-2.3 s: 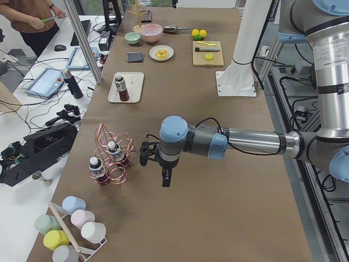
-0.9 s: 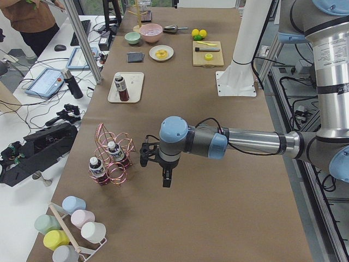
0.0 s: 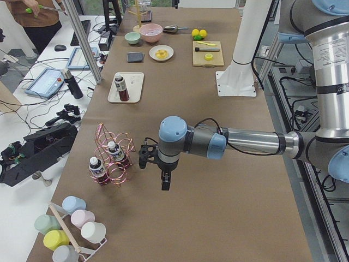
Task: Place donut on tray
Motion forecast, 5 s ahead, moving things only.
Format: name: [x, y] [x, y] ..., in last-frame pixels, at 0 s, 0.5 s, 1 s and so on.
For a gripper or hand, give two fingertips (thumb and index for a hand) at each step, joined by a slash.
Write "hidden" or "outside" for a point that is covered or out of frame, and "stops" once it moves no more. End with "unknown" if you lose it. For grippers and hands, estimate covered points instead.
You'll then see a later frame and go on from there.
right gripper: [177, 9]/[177, 7] [177, 9]/[177, 7] [176, 9]/[176, 7] [176, 9]/[176, 7] [176, 9]/[176, 7] [176, 9]/[176, 8] [176, 10]/[176, 8] [175, 10]/[175, 9] [175, 11]/[175, 9] [172, 19]/[172, 16] [167, 28]/[168, 26]
hand on the left: [39, 9]/[37, 16] [37, 10]/[33, 19] [36, 10]/[31, 19] [34, 10]/[29, 18] stops

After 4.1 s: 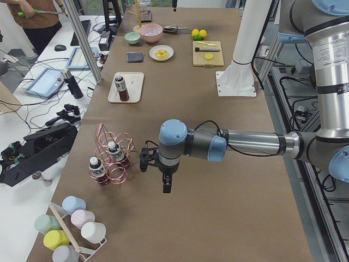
right gripper: [174, 11]/[174, 9] [170, 21]/[171, 19] [166, 31]/[168, 29] [164, 40]/[166, 37] [164, 45]/[168, 41] [165, 48]/[170, 44] [165, 49]/[170, 45] [165, 50]/[169, 46] [166, 50]/[168, 47] [166, 50]/[167, 48] [164, 49]/[165, 48]

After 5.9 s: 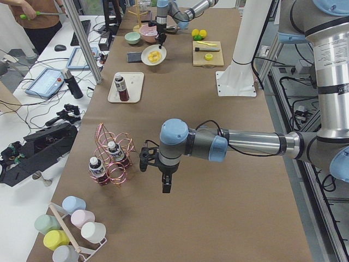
white round plate: [154, 55] [146, 62] [139, 69] [132, 75] [129, 78] [129, 79] [128, 81] stops
yellow donut: [154, 56] [147, 64] [139, 71] [132, 77] [129, 80] [128, 81] [128, 83] stops
green-handled reacher tool: [44, 14] [44, 14] [44, 14] [44, 14] [45, 13] [46, 9] [47, 5] hidden hidden [48, 7] [48, 12]
right gripper: [160, 49]/[161, 47] [153, 56]/[154, 54] [146, 63]/[148, 61] [141, 69]/[142, 67] [138, 73]/[140, 71] [138, 75]/[140, 73] [138, 76]/[141, 74] [138, 72]/[145, 70] [140, 65]/[150, 63] [147, 48]/[154, 46] [158, 34]/[161, 32]
hand on the left: [36, 14]/[29, 20] [36, 14]/[30, 20] [36, 14]/[30, 20] [36, 14]/[30, 20] [37, 12]/[31, 19] [39, 7]/[36, 15] [41, 3]/[41, 11] outside outside [41, 6]/[40, 15] [41, 11]/[39, 20]

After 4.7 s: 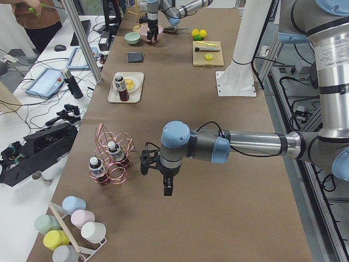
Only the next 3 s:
green-handled reacher tool: [48, 7] [48, 14] [48, 15] stops
right gripper: [149, 43]/[156, 41] [162, 30]/[164, 28] [170, 22]/[171, 20] [178, 15]/[179, 13] stops
hand on the left: [41, 6]/[40, 15] [40, 14]/[39, 22] [39, 16]/[39, 24] stops

